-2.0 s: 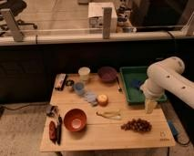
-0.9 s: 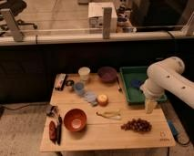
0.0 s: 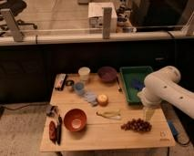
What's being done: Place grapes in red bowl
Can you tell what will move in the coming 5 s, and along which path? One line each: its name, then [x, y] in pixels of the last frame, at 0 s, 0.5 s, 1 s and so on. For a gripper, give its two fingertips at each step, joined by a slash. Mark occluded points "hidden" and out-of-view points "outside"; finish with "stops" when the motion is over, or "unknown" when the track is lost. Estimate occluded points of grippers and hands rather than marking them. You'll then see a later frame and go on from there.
robot's right gripper: [148, 121]/[141, 98] [146, 124]/[138, 102] [144, 128]/[135, 105] [141, 130]/[131, 109] [140, 132]/[129, 112] [138, 134]/[127, 115] [137, 134]/[127, 117] [135, 133]/[127, 119] [133, 131]/[129, 122] [133, 126]/[132, 123] [134, 123]/[133, 121]

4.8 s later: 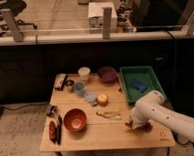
bunch of red grapes: [139, 125] [138, 124] [137, 122] [134, 120] [131, 118] [126, 117] [122, 117] [116, 117] [109, 117] [103, 117] [98, 119]
robot's right gripper: [134, 124]/[133, 122] [134, 122]/[133, 120] [134, 120]/[132, 117] [133, 118]/[131, 114] [130, 116]/[128, 113] [125, 115]/[124, 112] [119, 114]/[118, 112] [113, 114]/[112, 112] [108, 116]/[106, 112] [103, 117]/[100, 114] [98, 118]/[95, 115]

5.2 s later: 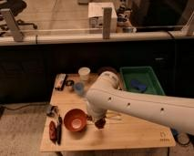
bunch of red grapes: [96, 120] [92, 121] [87, 122] [85, 121] [85, 122] [85, 122] [85, 122] [85, 122] [84, 123] [84, 123] [86, 125]
robot's right gripper: [94, 118]/[92, 116] [88, 119]/[87, 117] [83, 119]/[82, 117] [82, 119]/[81, 118] [80, 119]/[79, 118] [79, 120]/[77, 118] [78, 121]/[75, 118] [78, 122]/[74, 118] [79, 124]/[73, 118] [79, 125]/[73, 118] [80, 127]/[71, 117]

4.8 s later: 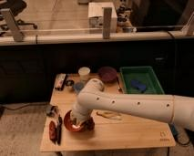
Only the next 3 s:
bunch of red grapes: [85, 123] [88, 128] [92, 133] [95, 138] stops
robot's right gripper: [80, 126]/[72, 117] [81, 128]/[70, 116] [82, 129]/[69, 115] [87, 132]/[72, 114] [89, 134]/[74, 115] [90, 135]/[76, 115] [91, 135]/[78, 115]

